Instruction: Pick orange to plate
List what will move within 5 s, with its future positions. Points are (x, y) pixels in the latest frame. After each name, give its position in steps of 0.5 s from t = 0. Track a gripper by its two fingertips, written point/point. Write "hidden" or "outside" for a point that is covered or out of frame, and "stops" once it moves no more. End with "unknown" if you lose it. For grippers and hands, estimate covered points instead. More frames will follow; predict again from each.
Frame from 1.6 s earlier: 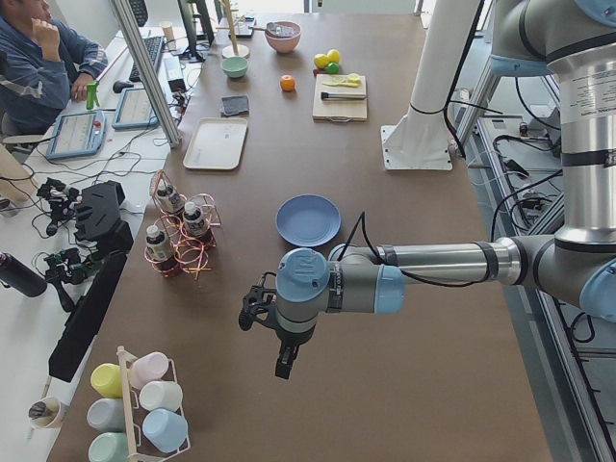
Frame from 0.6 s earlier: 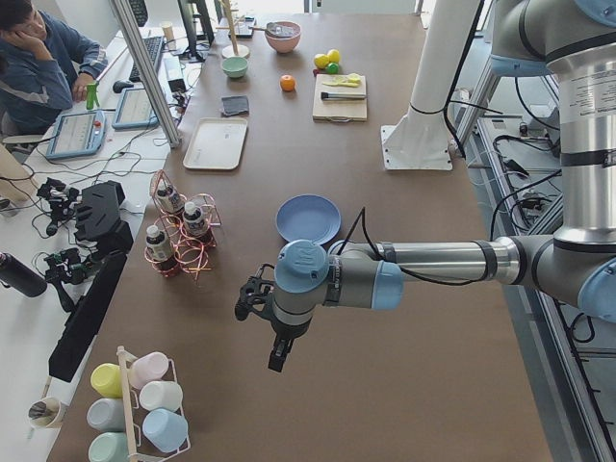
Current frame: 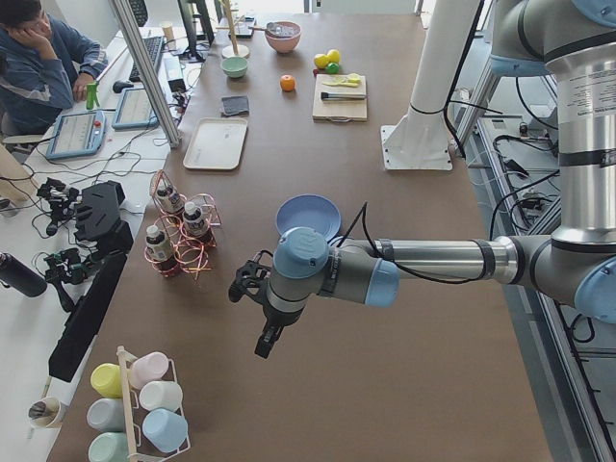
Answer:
blue plate: (308, 220) (308, 220) (308, 220) (308, 220) (308, 220) (308, 218) (308, 214) (309, 209) (304, 193) (290, 157) (285, 143)
robot's left gripper: (264, 351)/(281, 317) (246, 338)/(266, 307) (243, 306)/(260, 274) (261, 277)/(271, 250) (285, 260)/(290, 235) (297, 253)/(301, 232) (298, 256)/(301, 241) (298, 244)/(299, 242) (294, 211)/(294, 209) (286, 169)/(286, 167) (279, 160)/(280, 159)
robot's right gripper: (318, 11)/(318, 2) (318, 11)/(318, 2) (312, 10)/(310, 2) (307, 18)/(306, 10) (305, 28)/(304, 21) stops

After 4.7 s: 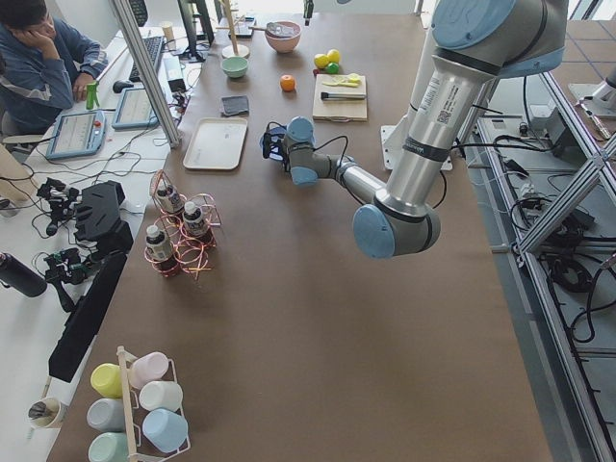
robot's left gripper: (283, 165)/(283, 164) (279, 159)/(279, 158) (275, 173)/(277, 158) (264, 222)/(270, 198) (252, 286)/(264, 258) (249, 332)/(264, 300) (256, 331)/(269, 297) (261, 333)/(273, 299) stops
robot's right gripper: (305, 30)/(304, 23) (303, 30)/(301, 23) (302, 30)/(300, 23) (302, 30)/(300, 23) (302, 30)/(300, 23) (302, 30)/(300, 23) (291, 47)/(291, 39) (281, 78)/(281, 69) (283, 86)/(283, 77) (285, 91)/(285, 80) (286, 93)/(286, 83)

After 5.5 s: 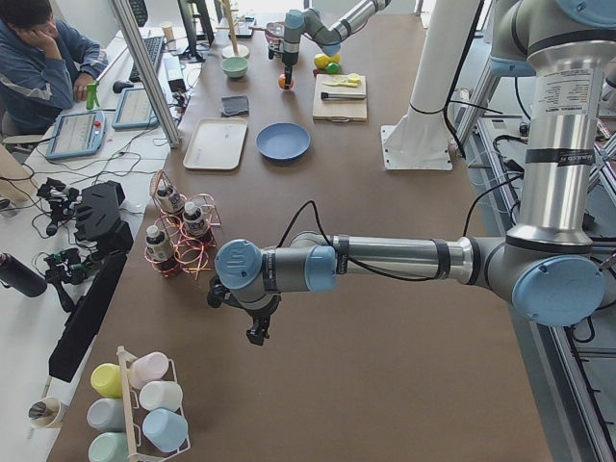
orange: (286, 82) (285, 98) (285, 113) (284, 129) (286, 136) (286, 139) stops
robot's right gripper: (283, 91)/(283, 82) (276, 97)/(280, 89) (274, 127)/(281, 119) (276, 142)/(284, 133) (279, 148)/(286, 138) (277, 149)/(284, 139) (265, 122)/(273, 111) (271, 67)/(274, 57) (285, 27)/(283, 18) (304, 8)/outside (315, 6)/outside

